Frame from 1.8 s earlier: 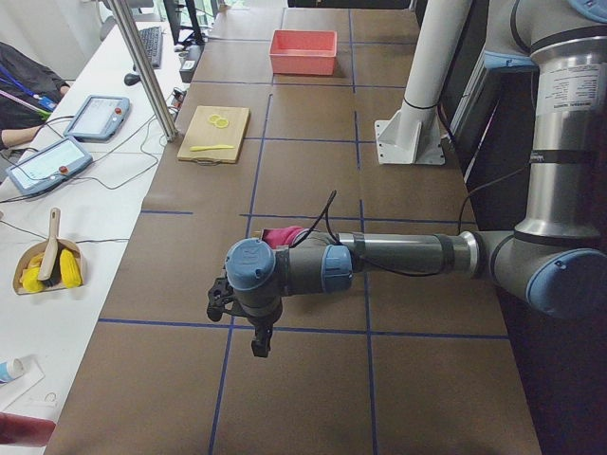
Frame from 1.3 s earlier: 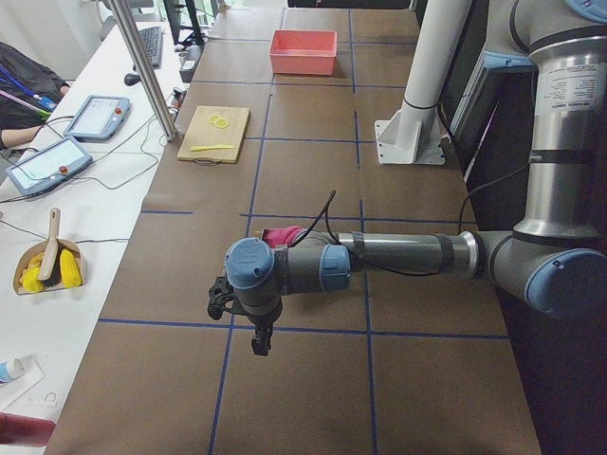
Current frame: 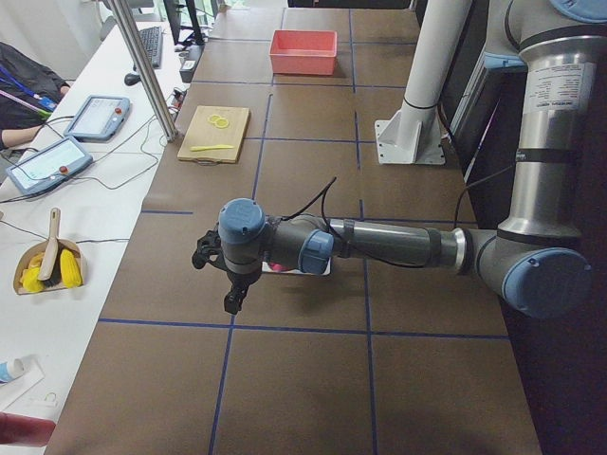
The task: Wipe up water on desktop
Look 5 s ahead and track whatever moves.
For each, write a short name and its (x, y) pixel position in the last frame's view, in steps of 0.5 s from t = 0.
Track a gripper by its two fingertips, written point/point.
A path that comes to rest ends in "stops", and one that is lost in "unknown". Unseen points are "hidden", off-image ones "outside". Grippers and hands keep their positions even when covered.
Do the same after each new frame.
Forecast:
pink and grey cloth: (285, 248) (285, 248) (285, 248) (285, 248) (285, 248) (285, 246) (285, 237) (291, 206) (297, 170) (303, 134) (298, 117)
robot's left gripper: (238, 310)/(254, 279) (242, 266)/(251, 238) (257, 246)/(263, 220) (262, 245)/(267, 221) (265, 239)/(266, 231) (265, 234)/(265, 234) (272, 211)/(272, 211) (280, 160)/(280, 160) (294, 116)/(294, 116) (300, 87)/(300, 87) (301, 69)/(300, 69)
robot's right gripper: (318, 5)/outside (318, 5)/outside (318, 6)/outside (318, 6)/outside (318, 6)/outside (318, 6)/outside (318, 6)/outside (314, 5)/outside (303, 10)/(299, 4) (291, 27)/(281, 22) (290, 47)/(278, 43)

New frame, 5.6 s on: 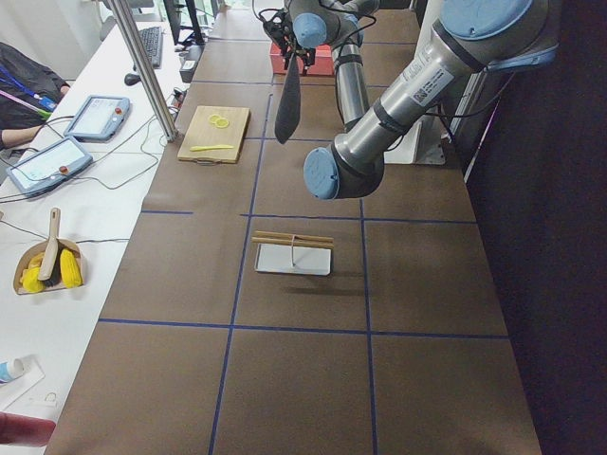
pink and grey cloth: (288, 102) (293, 98) (298, 94) (302, 91) (302, 92) (302, 93) (302, 93) (304, 93) (307, 88) (311, 83) (313, 98)
robot's left gripper: (297, 55)/(297, 54) (302, 49)/(302, 49) (308, 47)/(307, 47) (308, 46)/(308, 46) (308, 47)/(308, 47) (311, 59)/(302, 47) (304, 89)/(293, 67) (293, 139)/(292, 117) (277, 198)/(286, 176) (265, 271)/(278, 242) (265, 281)/(278, 252)
robot's right gripper: (304, 75)/(287, 70) (316, 89)/(298, 83) (317, 90)/(299, 84) (314, 91)/(301, 87) (308, 90)/(307, 90) (307, 89)/(307, 89) (305, 88)/(305, 88) (302, 74)/(302, 74) (302, 63)/(302, 63) (312, 72)/(312, 72) (321, 94)/(321, 94)

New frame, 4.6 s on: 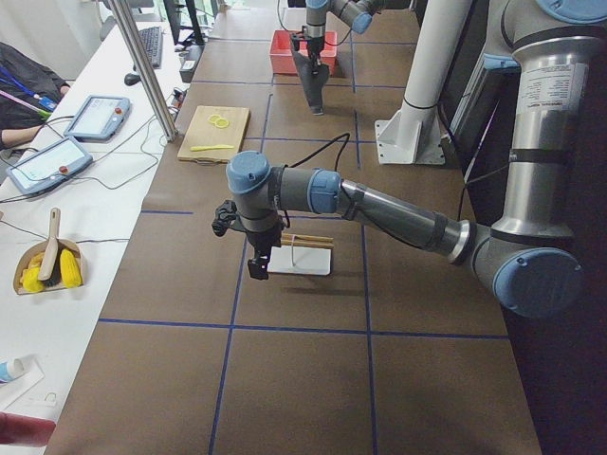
pink and grey cloth: (312, 82) (313, 103) (316, 127) (317, 130) (314, 110) (309, 89) (307, 102) (306, 117) (304, 111) (302, 81) (300, 51)
robot's left gripper: (265, 277)/(278, 248) (266, 281)/(278, 252) (269, 283)/(281, 253) (278, 288)/(289, 257) (283, 307)/(294, 275) (290, 342)/(299, 306) stops
robot's right gripper: (316, 77)/(316, 77) (320, 102)/(320, 102) (321, 134)/(321, 134) (322, 140)/(322, 140) (318, 109)/(318, 109) (312, 87)/(312, 87) (308, 118)/(308, 118) (309, 131)/(309, 130) (303, 106)/(302, 105) (294, 65)/(294, 65) (294, 38)/(294, 37)

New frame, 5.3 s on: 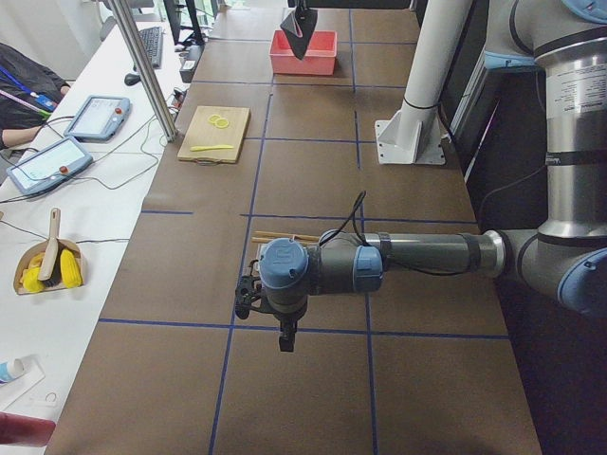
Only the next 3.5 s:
pink and grey cloth: (299, 31) (308, 19) (310, 30) (311, 45) (311, 55) stops
robot's right gripper: (303, 22)/(303, 22) (312, 9)/(312, 9) (313, 14)/(310, 10) (313, 9)/outside (321, 0)/outside (324, 2)/outside stops

